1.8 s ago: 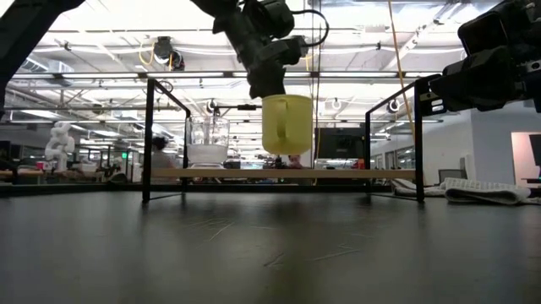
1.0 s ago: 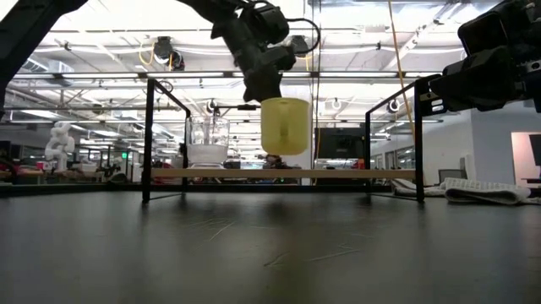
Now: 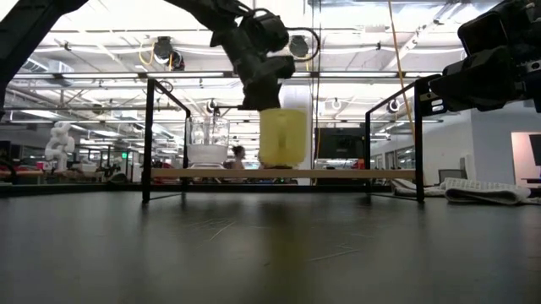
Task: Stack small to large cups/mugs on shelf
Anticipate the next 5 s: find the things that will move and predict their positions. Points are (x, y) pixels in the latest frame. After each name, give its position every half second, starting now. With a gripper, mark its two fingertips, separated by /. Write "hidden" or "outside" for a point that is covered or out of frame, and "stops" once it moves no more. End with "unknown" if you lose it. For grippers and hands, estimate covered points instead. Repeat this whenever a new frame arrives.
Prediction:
left gripper: (274, 130)/(271, 132) (272, 134)/(270, 135) (272, 136)/(270, 138) (272, 137)/(270, 139) (278, 133)/(271, 133) (279, 136)/(268, 137) (283, 133)/(270, 134) (285, 129)/(274, 130) (286, 127)/(275, 129) (287, 127)/(275, 129) (289, 122)/(278, 123)

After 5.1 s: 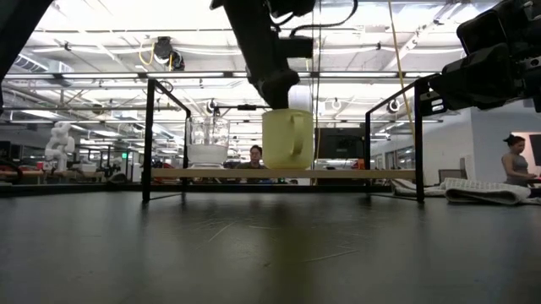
left gripper: (289, 121)/(279, 122) (263, 32)/(256, 36) (223, 15)/(218, 19) (191, 23)/(188, 27) (165, 48)/(163, 52) (151, 73)/(150, 77) (147, 94)/(145, 98) (146, 97)/(144, 101) stops
right gripper: (429, 82)/(430, 85) (429, 83)/(430, 86) (429, 82)/(430, 86) (428, 81)/(430, 85) (428, 80)/(430, 83) (424, 76)/(426, 80) (418, 65)/(420, 68) (407, 24)/(409, 29) outside outside outside

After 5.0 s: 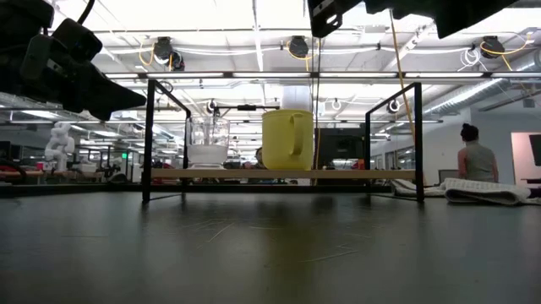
right gripper: outside outside (357, 21)/(359, 25) (395, 55)/(397, 59) (418, 76)/(420, 79) (418, 78)/(420, 81) stops

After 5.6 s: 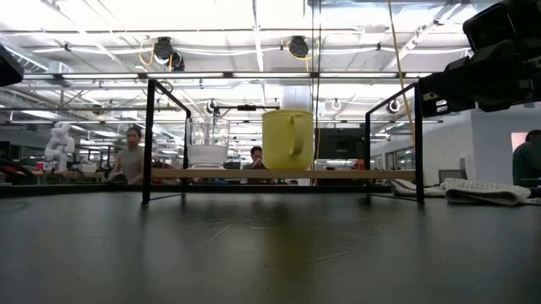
large black mug: hidden hidden hidden (33, 39) (110, 9) (172, 3) (186, 8) (193, 23) (215, 61) (256, 90) (273, 114)
left gripper: outside outside outside outside outside outside outside (188, 5)/(183, 10) (217, 30)/(212, 35) (253, 58)/(249, 61) (269, 88)/(265, 91)

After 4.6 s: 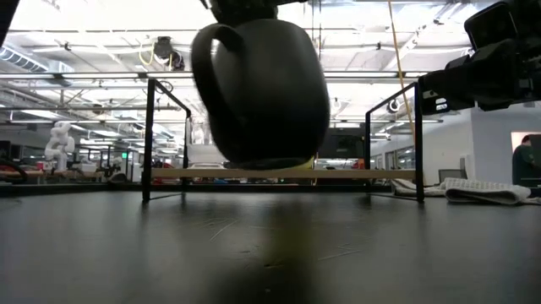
large black mug: (265, 95) (275, 119) (282, 136) (287, 153) (292, 149) stops
left gripper: (260, 63)/(256, 67) (271, 94)/(267, 97) (278, 113)/(273, 116) (283, 129)/(279, 132) (286, 129)/(281, 132) (292, 128)/(281, 130) (302, 108)/(290, 109) (277, 69)/(269, 69) (204, 29)/(199, 33) (166, 42)/(162, 47) (149, 69)/(147, 74)

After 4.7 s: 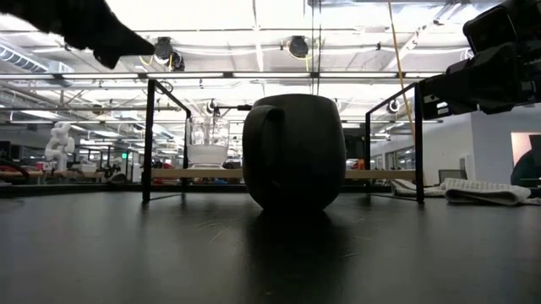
large black mug: (294, 153) (294, 153) (294, 153) (294, 153) (294, 153) (294, 153) (294, 153) (294, 153) (294, 153) (298, 150) (318, 144)
left gripper: (156, 47)/(153, 53) (145, 83)/(143, 89) (137, 107)/(134, 112) (133, 111)/(131, 117) (132, 115)/(129, 120) (131, 117)/(129, 122) stops
right gripper: (423, 85)/(425, 89) (418, 77)/(420, 80) (398, 44)/(401, 49) (336, 58)/(338, 63) (308, 36)/(308, 51) (306, 22)/(305, 53) (303, 59)/(310, 83) (302, 102)/(314, 116) (306, 119)/(315, 127) (313, 120)/(318, 125) (328, 111)/(332, 116)

